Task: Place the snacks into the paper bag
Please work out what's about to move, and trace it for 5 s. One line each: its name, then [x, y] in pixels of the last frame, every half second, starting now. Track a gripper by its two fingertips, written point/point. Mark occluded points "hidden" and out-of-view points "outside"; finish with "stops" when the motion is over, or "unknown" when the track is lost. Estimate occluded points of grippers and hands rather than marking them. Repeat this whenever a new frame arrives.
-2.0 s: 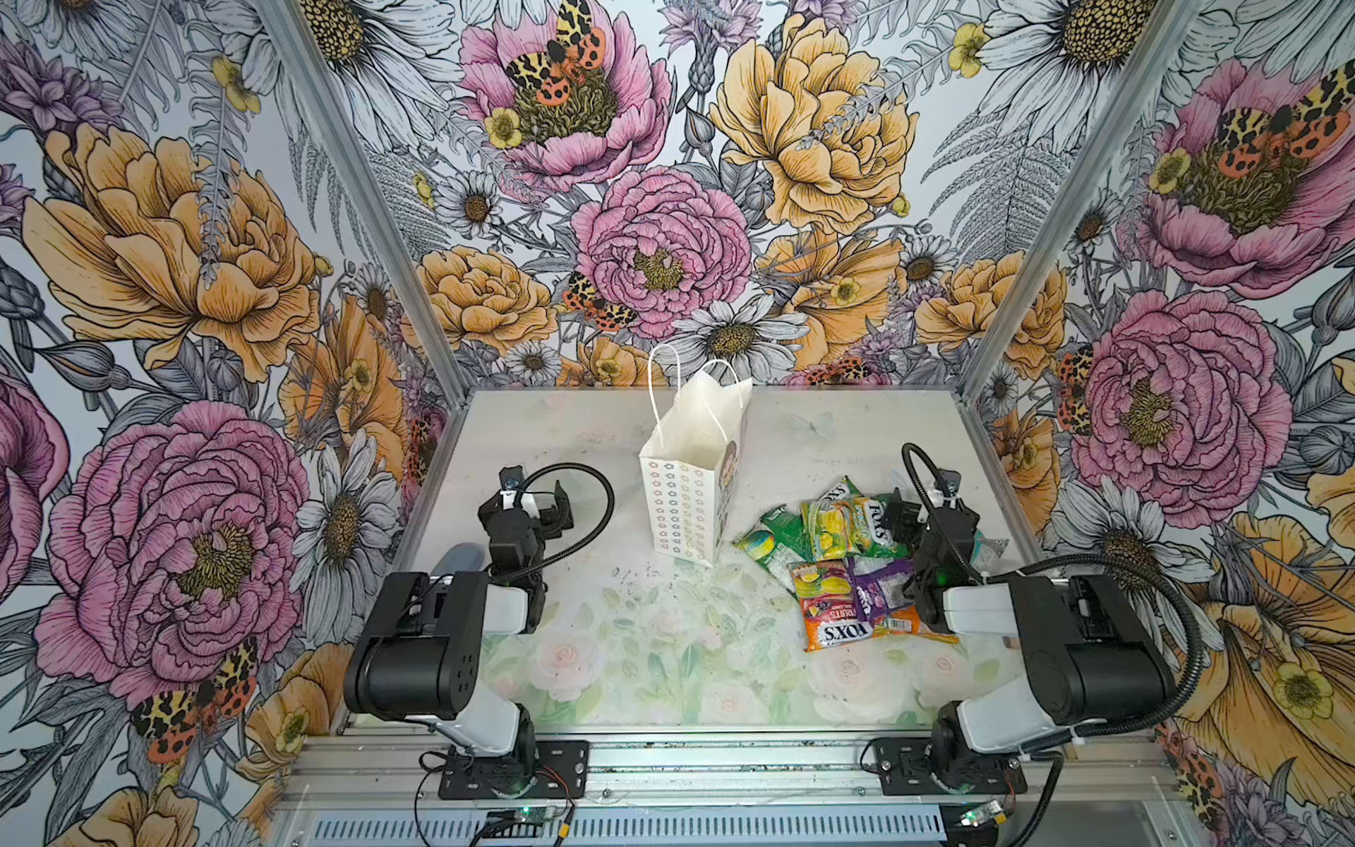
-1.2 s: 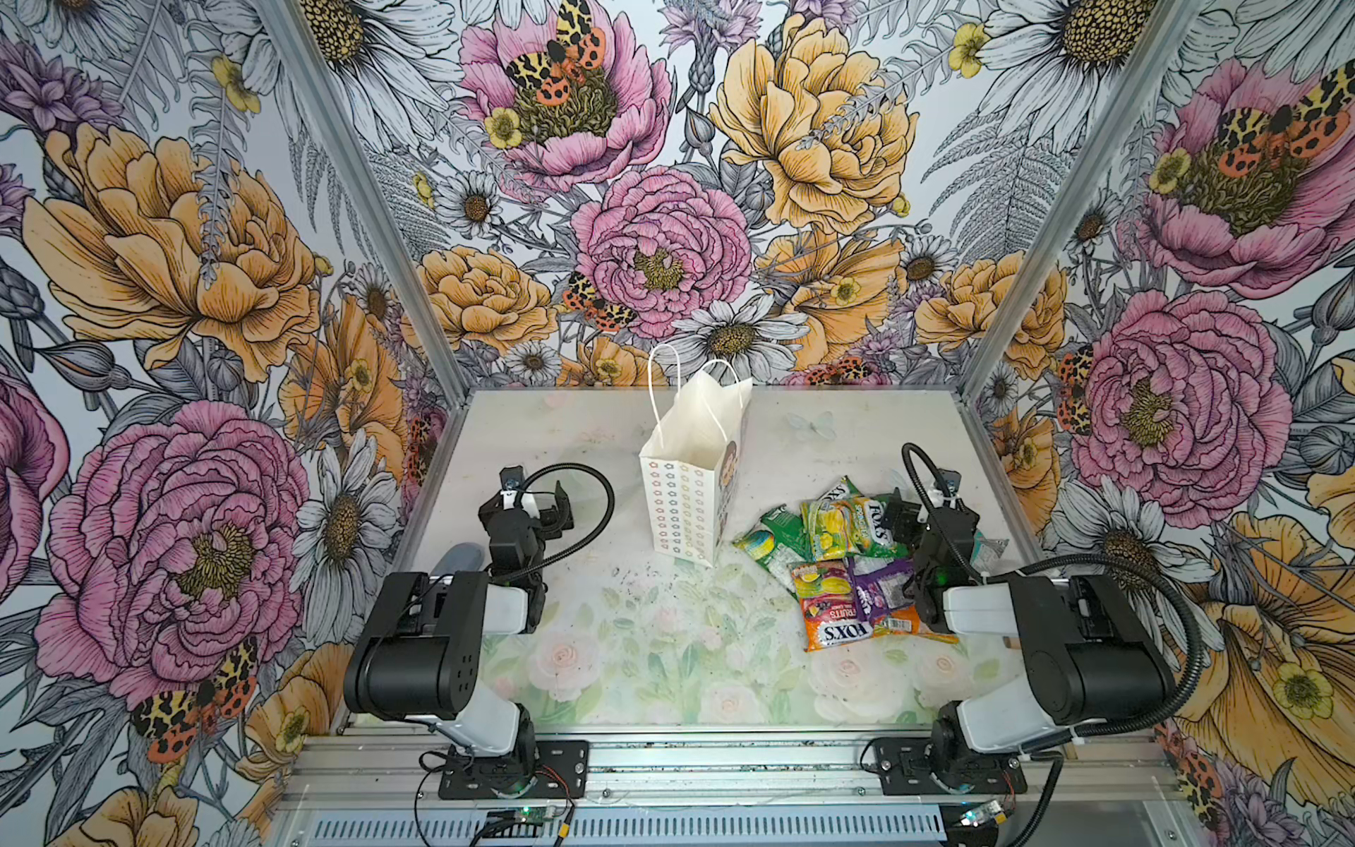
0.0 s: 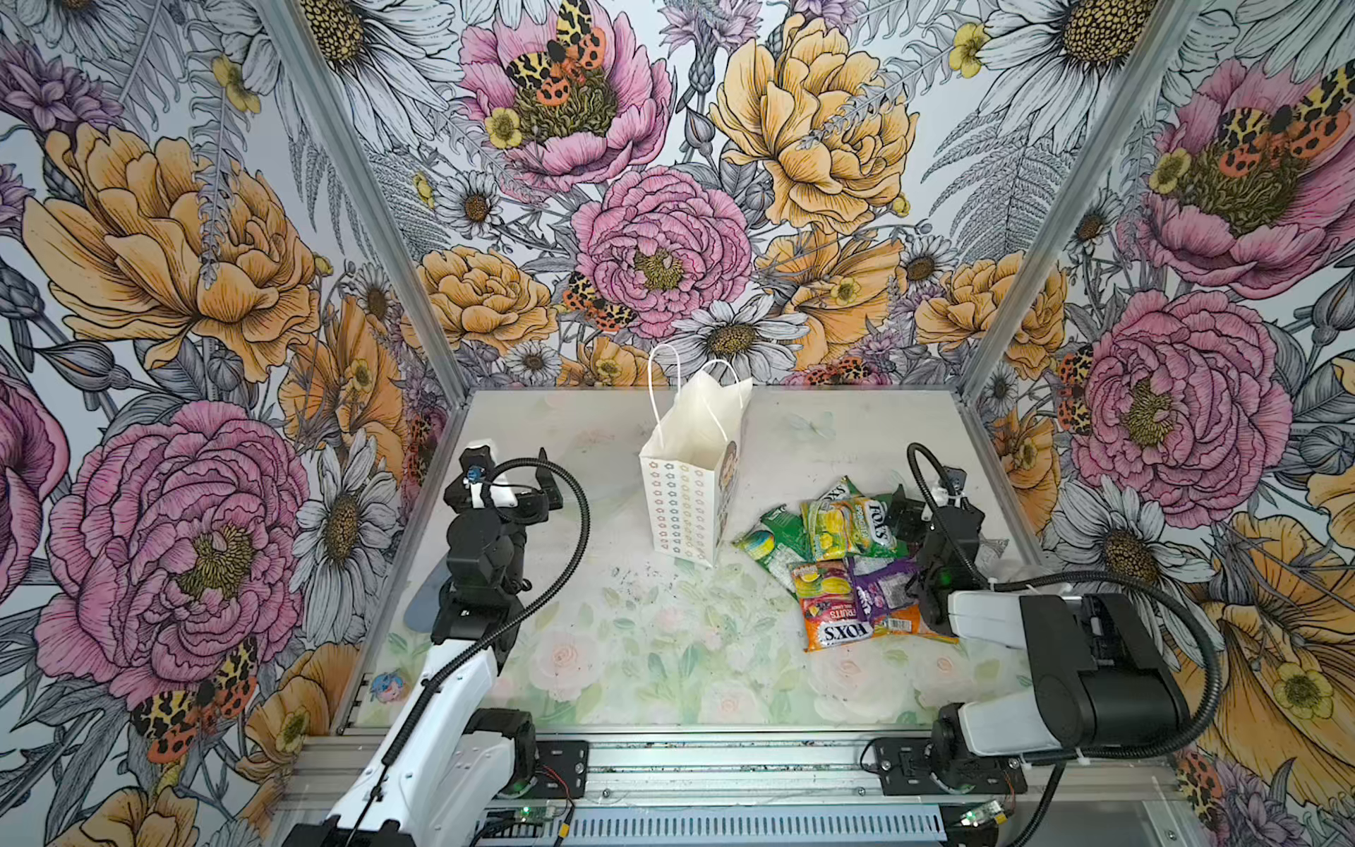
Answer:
robot's left gripper: [479, 462]/[543, 452] [476, 473]/[536, 454] [504, 474]/[550, 445] [522, 469]/[559, 437] [578, 446]/[615, 417] [617, 434]/[660, 411] [642, 438]/[682, 421] [645, 430]/[689, 421] [631, 423]/[680, 418] [635, 420]/[687, 420] [632, 408]/[687, 412]
robot's right gripper: [901, 488]/[957, 500] [916, 449]/[975, 465] [879, 474]/[928, 496] [873, 484]/[919, 509] [869, 473]/[914, 496] [870, 468]/[915, 490] [858, 470]/[903, 489] stops

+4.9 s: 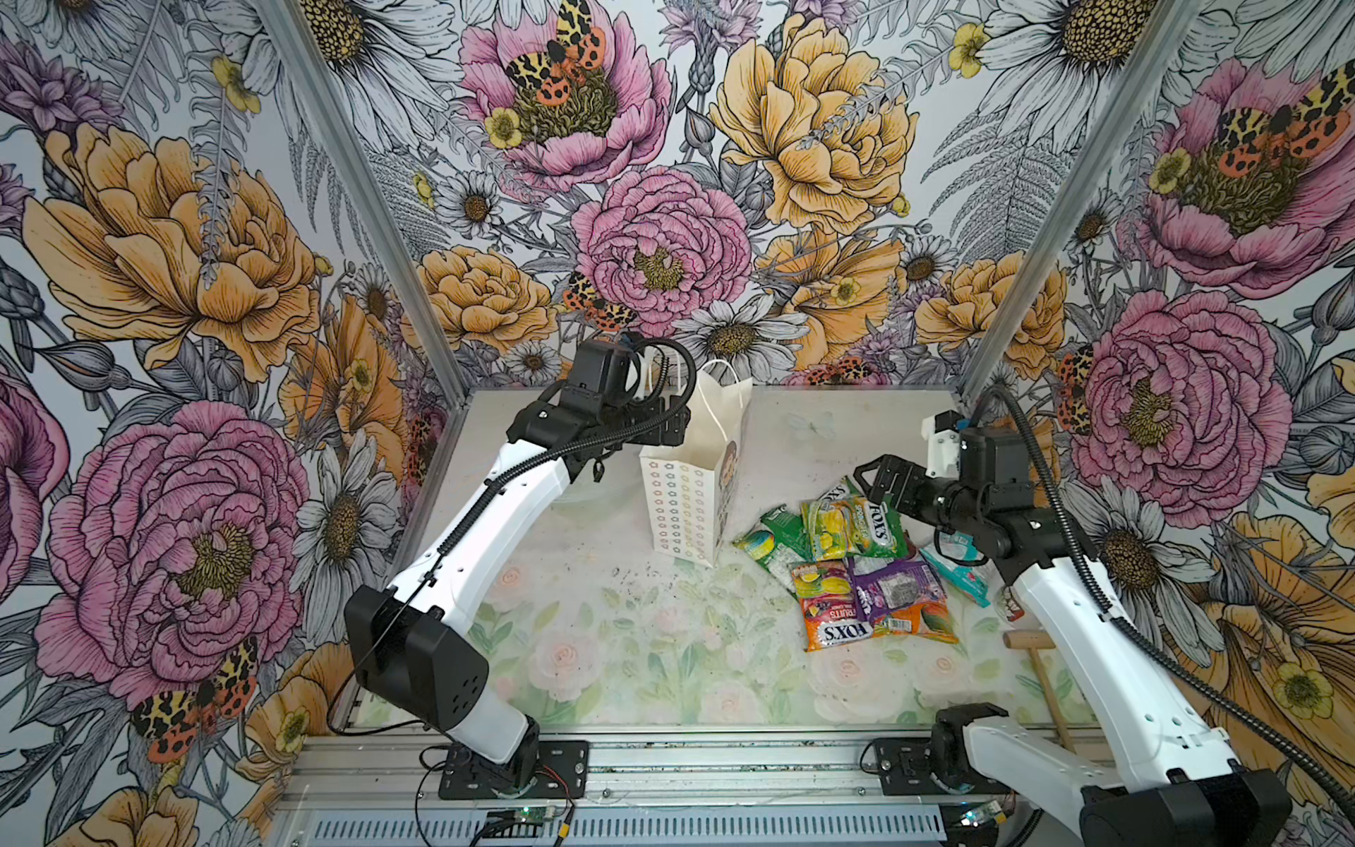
robot's left gripper: [633, 412]/[688, 416] [630, 409]/[685, 415] [630, 405]/[681, 412] [633, 407]/[685, 415] [633, 418]/[681, 426] [643, 427]/[667, 429] [654, 428]/[656, 428] stops
robot's right gripper: [855, 473]/[901, 491] [855, 472]/[901, 489] [855, 471]/[901, 489] [854, 474]/[900, 491] [853, 477]/[900, 495] [853, 481]/[900, 498] [853, 481]/[900, 498] [853, 481]/[900, 498] [851, 482]/[897, 499] [844, 493]/[889, 507] [833, 508]/[881, 520]

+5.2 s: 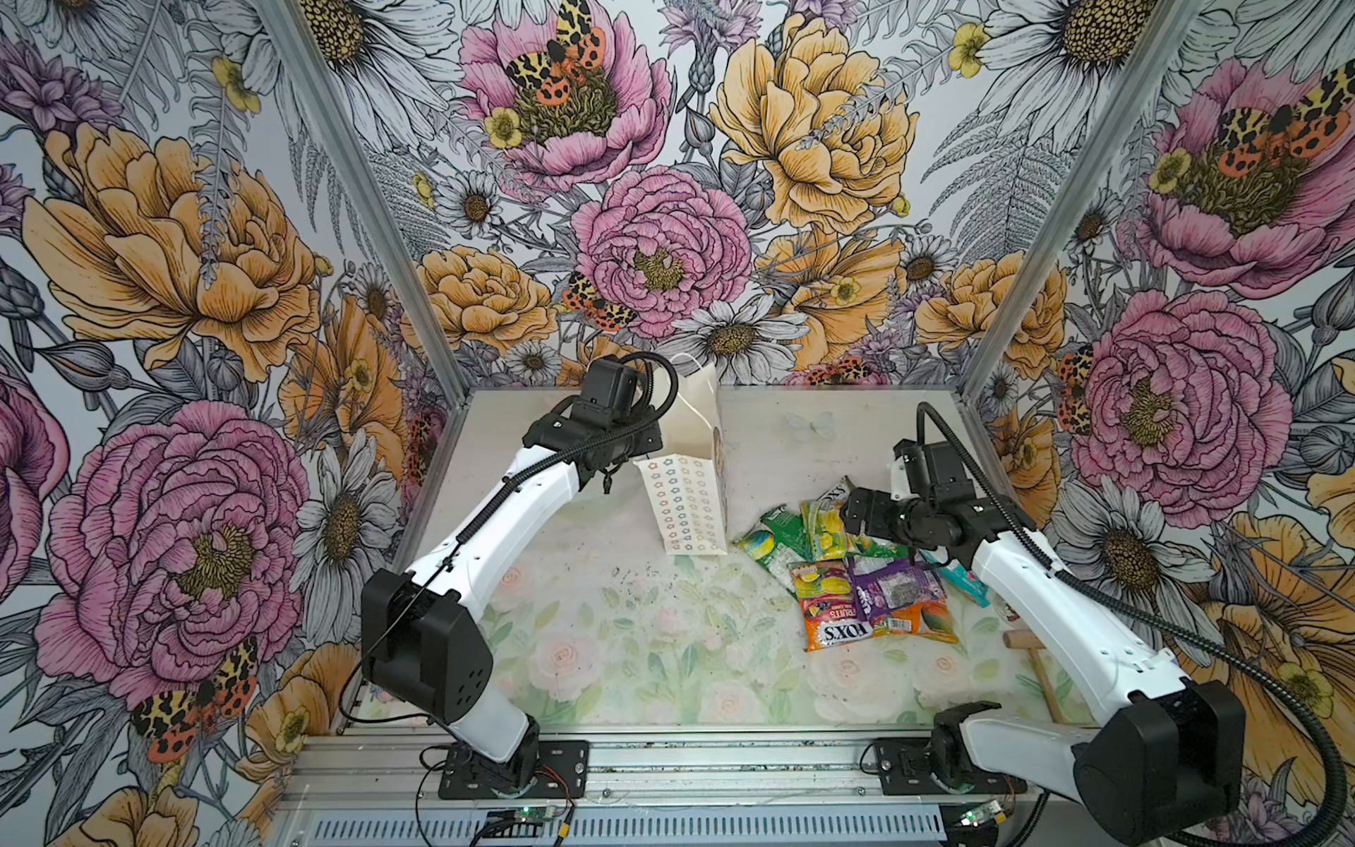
green and yellow Fox's candy packet: [853, 527] [853, 527] [853, 527] [853, 527] [853, 527] [849, 526] [845, 525] [848, 521] [854, 516] [855, 505] [851, 426]
robot's right gripper: [843, 513]/[895, 524] [858, 525]/[916, 536] [854, 528]/[911, 538] [856, 527]/[911, 537] [842, 524]/[892, 533] [839, 530]/[879, 538] [850, 530]/[870, 535] [860, 526]/[861, 526] [859, 516]/[860, 516] [857, 503]/[858, 503] [863, 424]/[864, 425]

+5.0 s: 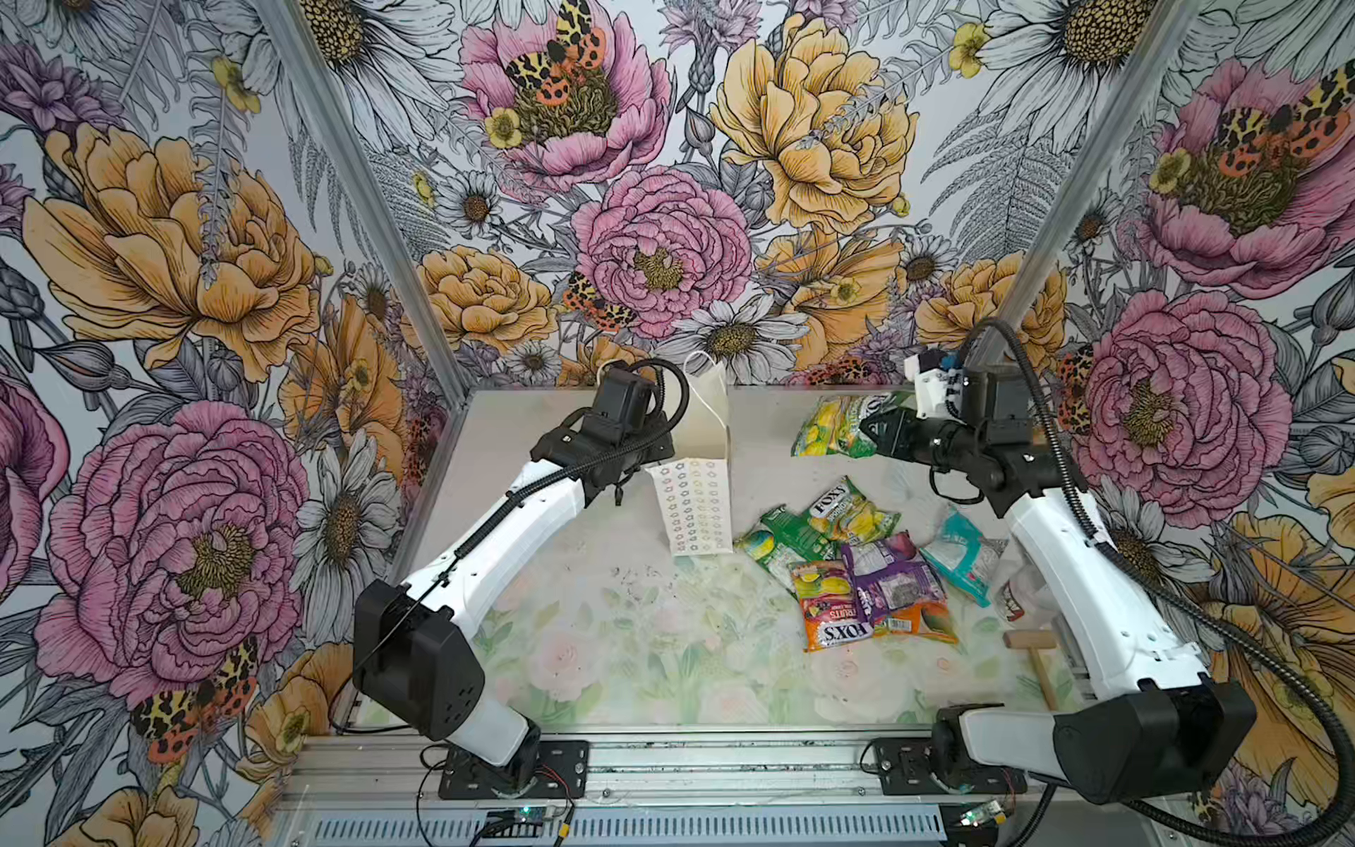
green and yellow Fox's candy packet: [851, 426] [827, 368] [770, 378] [749, 392] [736, 405] [729, 413] [727, 416] [733, 410] stops
robot's right gripper: [863, 424]/[864, 425] [842, 362]/[843, 362] [773, 377]/[774, 377] [760, 386]/[761, 386] [747, 398]/[748, 398] [738, 405]/[739, 405] [736, 410]/[736, 410] [746, 402]/[747, 402] [757, 400]/[758, 400] [764, 400]/[765, 400] [753, 396]/[754, 396]

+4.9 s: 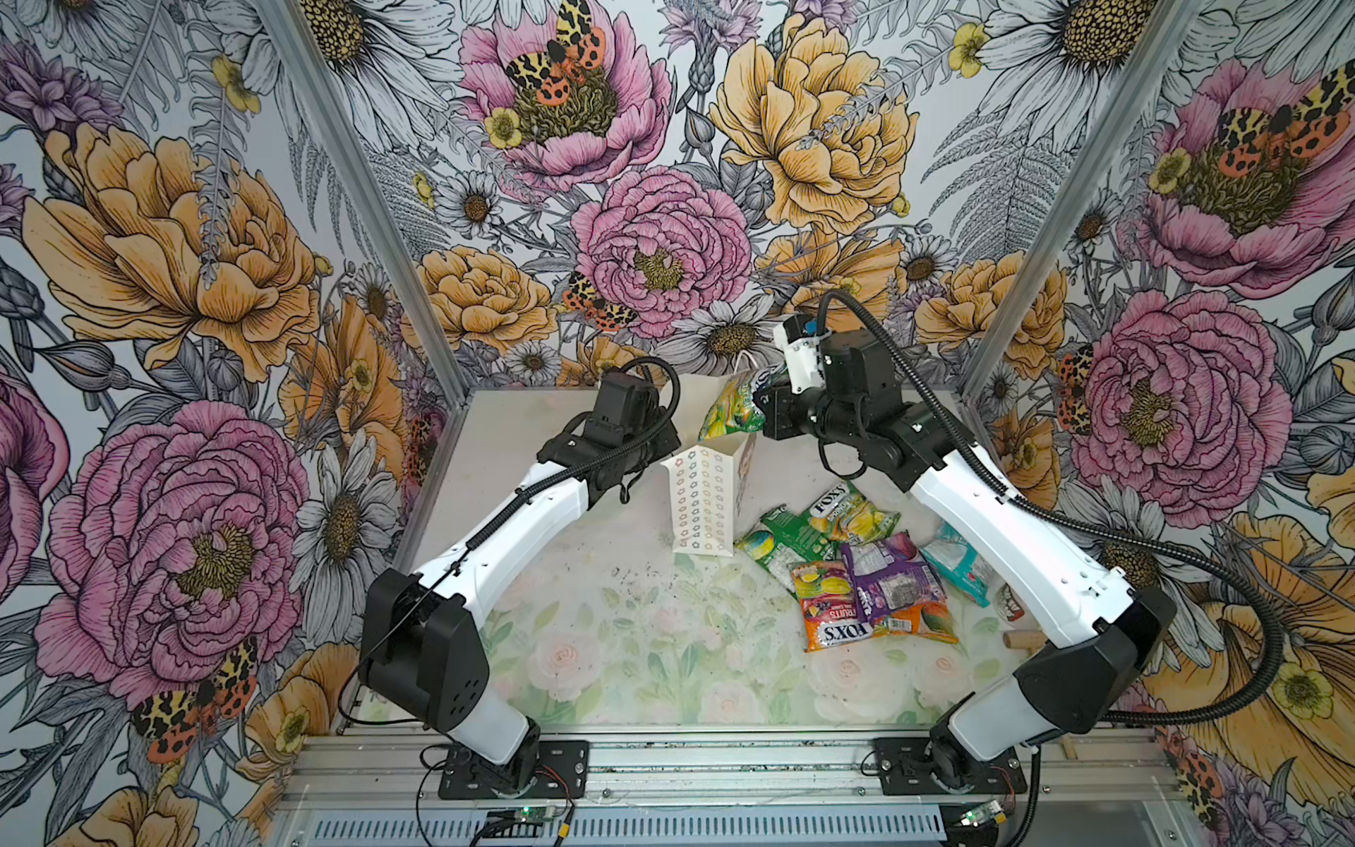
green and yellow Fox's candy packet: [741, 407] [730, 396] [718, 412] hidden hidden hidden hidden hidden [703, 474] stops
robot's right gripper: [754, 397]/[755, 397] [744, 388]/[746, 387] [722, 401]/[723, 400] [730, 404]/[733, 403] [720, 404]/[732, 400] [709, 408]/[745, 394] [723, 406]/[760, 393] stops

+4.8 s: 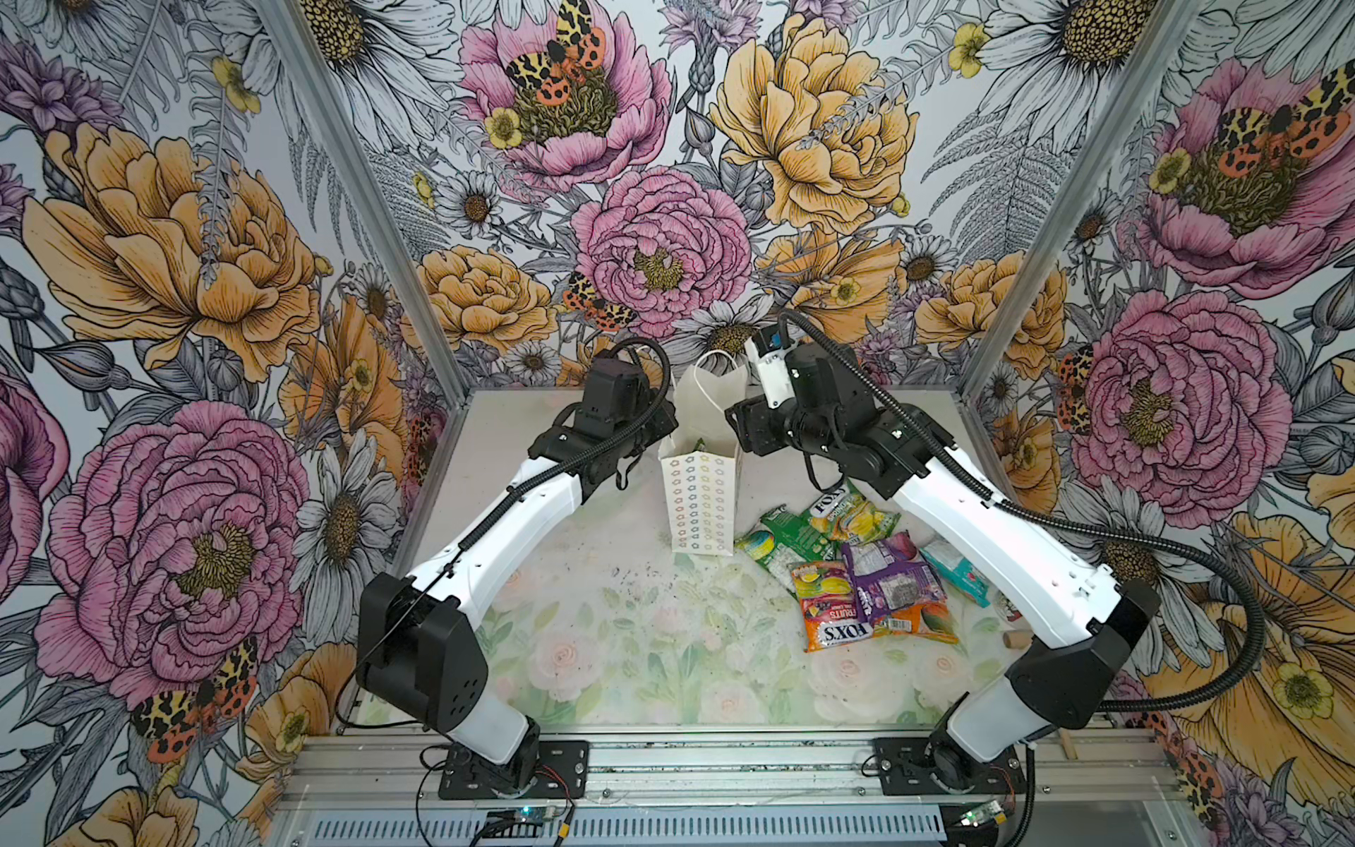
purple snack packet: [898, 587] [898, 587] [898, 587] [898, 587] [898, 587] [898, 587] [898, 587] [898, 587] [897, 586] [890, 579] [874, 561]
robot's right gripper: [729, 413]/[766, 400] [729, 413]/[766, 400] [730, 414]/[766, 401] [734, 414]/[771, 401] [772, 428]/[813, 416] [805, 525]/[853, 512] [837, 572]/[889, 564] [852, 583]/[908, 580] [855, 595]/[908, 592] [871, 590]/[889, 589] [859, 572]/[865, 573]

